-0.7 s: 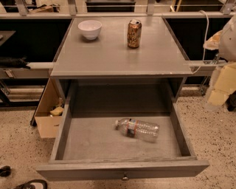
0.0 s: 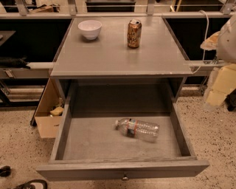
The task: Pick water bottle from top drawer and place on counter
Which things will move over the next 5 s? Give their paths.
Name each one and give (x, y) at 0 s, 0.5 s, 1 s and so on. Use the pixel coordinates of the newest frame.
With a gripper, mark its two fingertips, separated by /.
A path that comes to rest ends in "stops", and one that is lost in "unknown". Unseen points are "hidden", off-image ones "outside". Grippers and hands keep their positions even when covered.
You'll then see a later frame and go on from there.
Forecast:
clear plastic water bottle: (138, 130) (138, 130) (138, 130) (138, 130) (138, 130) (138, 130) (138, 130) (138, 130) (138, 130) (139, 126) (141, 115)
robot gripper with yellow fingers: (208, 109)/(201, 47) (193, 122)/(185, 65) (177, 136)/(169, 83) (167, 145)/(158, 94) (160, 145)/(153, 96) (151, 146)/(146, 99) (141, 146)/(139, 103) (136, 147)/(135, 108) (134, 145)/(134, 114) (133, 138)/(135, 117) (134, 123)/(136, 107)

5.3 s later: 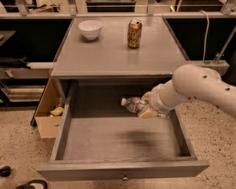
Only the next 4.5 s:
clear plastic water bottle: (146, 107) (146, 101) (145, 83) (142, 66) (139, 62) (135, 56) (132, 51) (130, 50) (129, 50) (129, 54)
robot gripper with yellow fingers: (139, 116)/(142, 99) (138, 110)/(141, 92) (136, 92)/(140, 72) (134, 76)/(138, 54) (131, 72)/(135, 51) (128, 66)/(131, 46) (125, 59)/(128, 41) (123, 57)/(127, 40) (121, 58)/(126, 40) (122, 64)/(127, 36)

